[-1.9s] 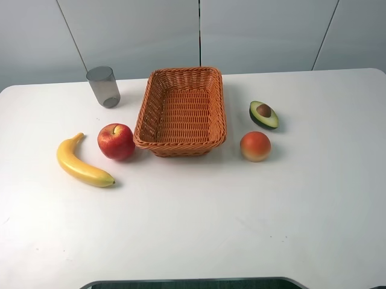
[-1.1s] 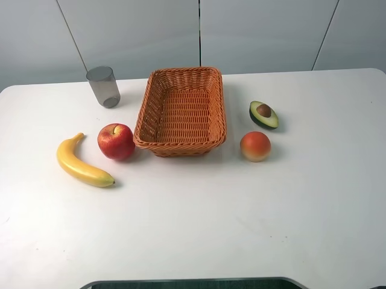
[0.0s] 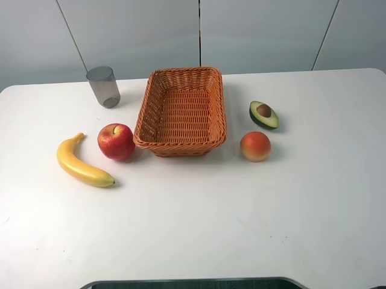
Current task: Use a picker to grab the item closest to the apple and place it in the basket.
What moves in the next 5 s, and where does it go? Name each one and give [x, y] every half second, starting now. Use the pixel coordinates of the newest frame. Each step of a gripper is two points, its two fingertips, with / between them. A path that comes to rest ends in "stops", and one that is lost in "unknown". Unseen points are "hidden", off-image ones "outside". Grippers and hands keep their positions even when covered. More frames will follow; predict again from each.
black robot gripper: outside outside [22, 142]/[0, 160] [53, 148]/[20, 167] [79, 153]/[38, 173] [89, 156]/[54, 178] [92, 159]/[59, 181] [93, 162]/[60, 183] [84, 169]/[64, 181] stops

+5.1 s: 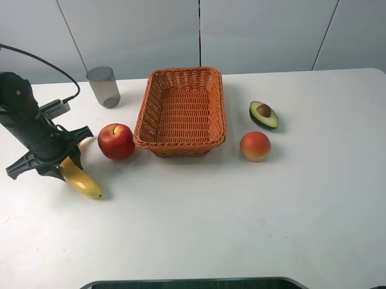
yellow banana: [74, 170] [62, 155] [58, 139] [77, 117] [115, 78] [140, 72] [162, 74] [169, 96] [173, 104] stops
black robot gripper: [82, 170]/[65, 181] [73, 156]/[51, 166] [71, 139]/[45, 149] [91, 118]/[64, 127] [128, 79]/[101, 86] [151, 74]/[128, 80] [172, 76]/[151, 81] [181, 76]/[148, 85] [182, 74]/[144, 83] [148, 72]/[113, 76] [53, 61]/[8, 67]

